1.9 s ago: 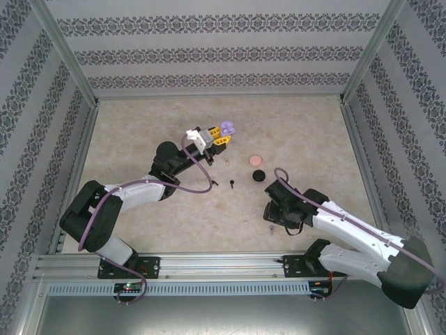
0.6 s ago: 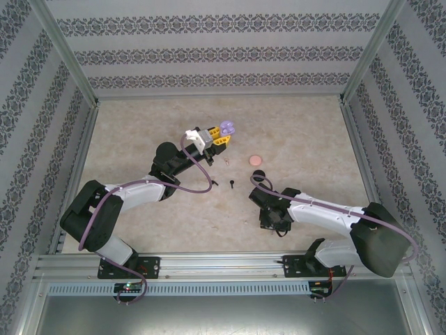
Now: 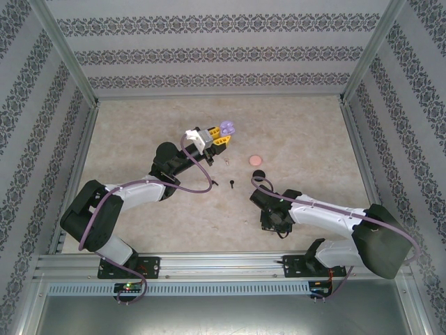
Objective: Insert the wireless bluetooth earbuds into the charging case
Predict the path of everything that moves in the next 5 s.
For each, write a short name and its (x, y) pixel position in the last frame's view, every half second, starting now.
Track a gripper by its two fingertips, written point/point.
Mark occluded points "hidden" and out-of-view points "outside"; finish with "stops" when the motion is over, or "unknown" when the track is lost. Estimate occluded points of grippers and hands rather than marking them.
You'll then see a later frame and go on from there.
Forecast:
purple earbud: (272, 229) (272, 229) hidden hidden hidden hidden hidden hidden hidden hidden (236, 131)
robot's right gripper: (269, 226)/(276, 227) (269, 226)/(273, 227) (262, 207)/(265, 208) (262, 142)/(265, 143) (246, 117)/(249, 118) (235, 114)/(238, 115) (233, 120)/(236, 120) (235, 121)/(238, 122) (234, 121)/(237, 122) (232, 126)/(235, 126) (231, 125)/(245, 127)

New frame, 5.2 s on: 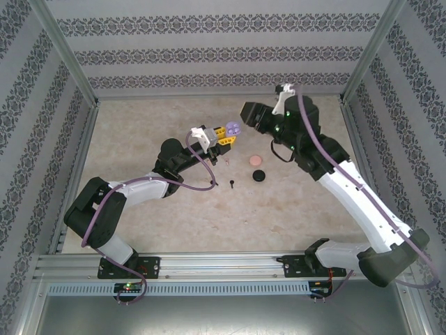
purple charging case: (233, 129) (236, 131) (238, 141) (205, 112) (167, 149) hidden hidden (164, 157) stops
robot's left gripper: (232, 132)/(235, 136) (236, 135)/(238, 139) (239, 139)/(240, 143) (205, 115)/(208, 117) (172, 154)/(175, 153) (171, 162)/(174, 161) (168, 160)/(172, 158) (153, 161)/(163, 156) (144, 141)/(157, 135) (169, 132)/(183, 128) (177, 130)/(191, 127)
robot's right gripper: (244, 107)/(257, 111) (236, 105)/(236, 105) (239, 131)/(239, 131) (261, 135)/(267, 138) (249, 157)/(263, 161) (255, 158)/(272, 162) (255, 164)/(273, 167) (254, 166)/(271, 170) (253, 167)/(271, 171) (252, 175)/(268, 177) (255, 175)/(265, 177)

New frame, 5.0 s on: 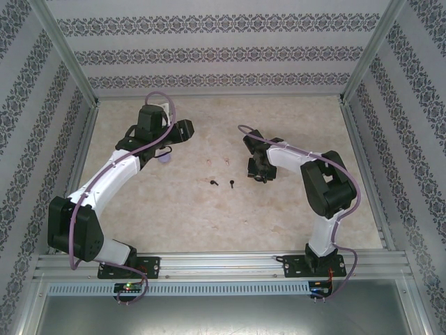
black charging case: (259, 176) hidden hidden (236, 138) stops
robot's left gripper: (177, 130)/(191, 127) (180, 143)/(194, 141) (206, 146)/(215, 148) (224, 144)/(231, 146) (228, 141)/(234, 143) (228, 139)/(234, 141) (232, 138)/(234, 139) (233, 137)/(235, 138) (234, 138)/(235, 138) (235, 137)/(236, 138) (225, 138)/(227, 138)
robot's right gripper: (255, 175)/(265, 177) (255, 169)/(264, 171) (238, 140)/(245, 146) (234, 133)/(240, 142) (233, 130)/(238, 139) (231, 133)/(237, 141) (231, 132)/(237, 141) (231, 131)/(237, 140) (232, 132)/(238, 140) (233, 126)/(242, 142) (258, 124)/(269, 135)

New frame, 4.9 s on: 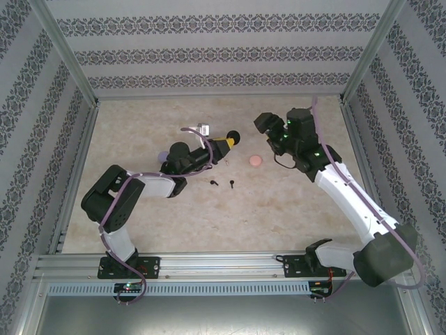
black charging case: (233, 137) (229, 136) (229, 140) (228, 139) (228, 139) (231, 139) (234, 141) (235, 141) (235, 140) (242, 139) (243, 143)
robot's left gripper: (230, 139)/(232, 140) (226, 138)/(227, 139) (227, 142)/(228, 143) (225, 141)/(226, 142) (225, 139)/(226, 141) (229, 143)/(229, 144) (231, 143)/(232, 144) (232, 143)/(233, 144) (232, 141)/(233, 143) (220, 137)/(228, 144) (216, 130)/(225, 139)
robot's right gripper: (257, 121)/(266, 135) (241, 137)/(252, 138) (231, 144)/(240, 143) (239, 142)/(247, 143) (245, 139)/(251, 142) (241, 141)/(245, 142) (240, 143)/(243, 143) (238, 143)/(240, 144) (239, 142)/(239, 142) (247, 143)/(248, 143) (252, 143)/(252, 143)

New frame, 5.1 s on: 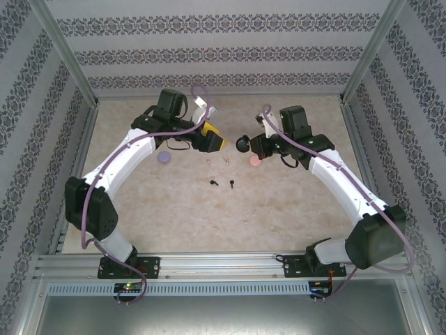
black charging case: (243, 144) (233, 148) (230, 151) (229, 152) (229, 153) (205, 139) (188, 127) (180, 121) (179, 118) stops
robot's left gripper: (219, 134)/(226, 144) (225, 152)/(229, 159) (227, 154)/(229, 159) (228, 156)/(229, 159) (228, 157)/(228, 159) (205, 143)/(207, 146) (186, 130)/(190, 132) (181, 121)/(185, 123) stops
robot's right gripper: (250, 144)/(250, 144) (239, 147)/(239, 147) (235, 151)/(236, 151) (234, 152)/(234, 151) (233, 150)/(242, 144) (238, 166)/(251, 162) (216, 181)/(226, 175) (210, 181)/(219, 175) (210, 185)/(217, 180) stops

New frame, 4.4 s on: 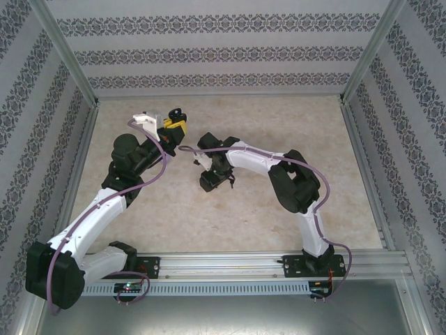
black charging case: (178, 117) (178, 117) (178, 117) (178, 117) (178, 117) (178, 117) (192, 124) (210, 132) (227, 140) (227, 137) (226, 135)
black earbud: hidden hidden hidden hidden hidden hidden hidden hidden (235, 126) (230, 131) (227, 132)
robot's left gripper: (180, 120)/(183, 122) (180, 121)/(184, 122) (180, 120)/(183, 122) (180, 120)/(183, 122) (180, 120)/(183, 122) (180, 121)/(184, 122) (190, 131)/(193, 134) (221, 147)/(223, 151) (227, 144)/(230, 149) (228, 139)/(230, 144) (227, 139)/(230, 144)
robot's right gripper: (208, 188)/(216, 182) (208, 185)/(217, 179) (209, 190)/(216, 184) (210, 188)/(215, 184) (211, 185)/(214, 184) (220, 170)/(223, 169) (232, 132)/(235, 131) (231, 120)/(233, 118) (234, 129)/(236, 128) (228, 136)/(230, 134) (226, 136)/(228, 134)

